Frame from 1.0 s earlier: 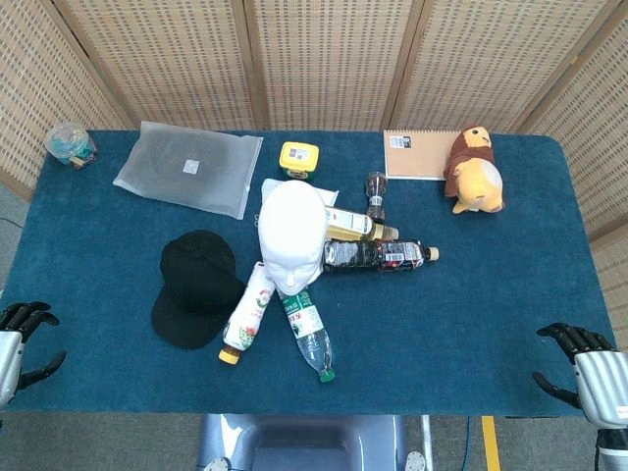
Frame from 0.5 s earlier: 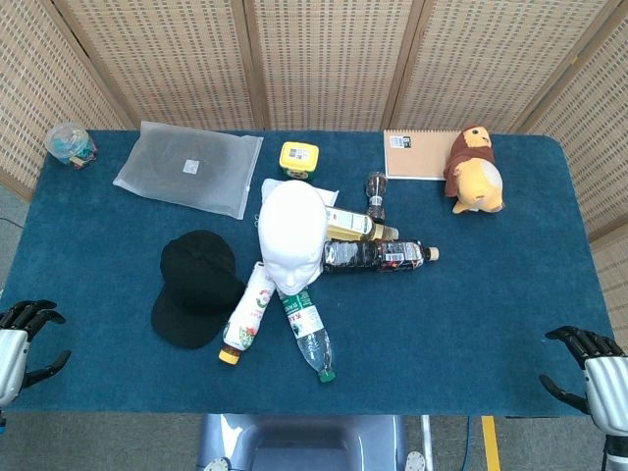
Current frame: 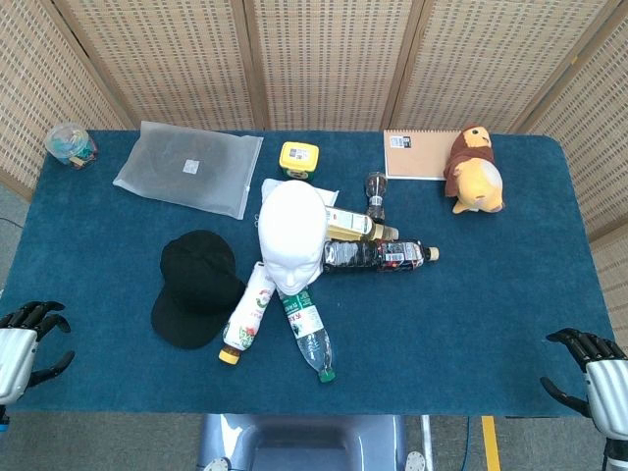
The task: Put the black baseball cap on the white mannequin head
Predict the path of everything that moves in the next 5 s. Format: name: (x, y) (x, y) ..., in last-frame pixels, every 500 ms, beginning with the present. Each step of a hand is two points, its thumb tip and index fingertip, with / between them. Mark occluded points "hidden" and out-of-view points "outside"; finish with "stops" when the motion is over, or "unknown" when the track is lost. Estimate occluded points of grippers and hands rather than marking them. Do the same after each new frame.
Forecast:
black baseball cap: (197, 288) (197, 288) (197, 288) (197, 288) (197, 288) (200, 285) (209, 272) (220, 250) (215, 242) (202, 227) (208, 185)
white bottle with yellow cap: (247, 313) (247, 313) (247, 313) (247, 313) (247, 313) (247, 313) (247, 313) (247, 313) (247, 313) (240, 310) (219, 302)
clear water bottle with green label: (307, 330) (307, 330) (307, 330) (307, 330) (307, 330) (307, 330) (307, 330) (307, 330) (306, 330) (292, 334) (264, 344)
left robot hand: (74, 352)/(70, 331) (103, 347)/(90, 344) (150, 348)/(141, 342) (164, 345)/(159, 334) (167, 343)/(162, 332) (172, 339)/(169, 326) (186, 322)/(186, 303) (204, 294)/(211, 263) (195, 286)/(203, 258) (180, 266)/(183, 239) (182, 229)/(185, 197)
right robot hand: (542, 379)/(547, 338) (543, 381)/(548, 339) (545, 383)/(551, 342) (548, 384)/(555, 342) (550, 384)/(557, 343) (553, 384)/(560, 343) (558, 385)/(567, 344) (566, 386)/(575, 345) stops

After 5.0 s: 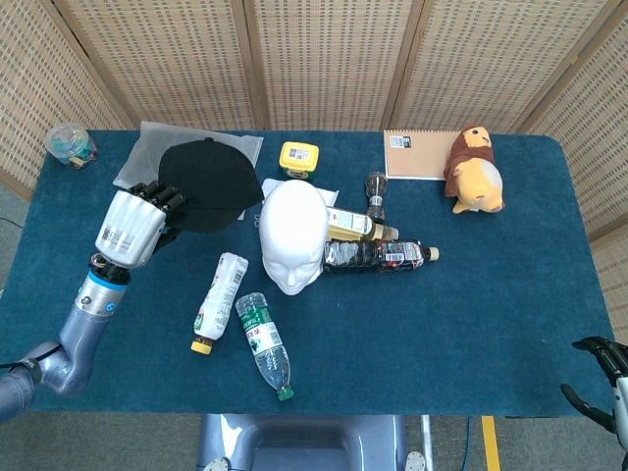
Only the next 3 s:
black baseball cap: (208, 185) (254, 155) (296, 174) (299, 211) (291, 233) (286, 242) (283, 244)
clear water bottle with green label: (264, 344) (253, 350) stops
left robot hand: (182, 229)/(185, 197) (220, 204)/(229, 170) (261, 222)/(273, 188) (263, 263)/(277, 235) (257, 283)/(272, 258) (251, 292)/(273, 257) (187, 302)/(210, 250)

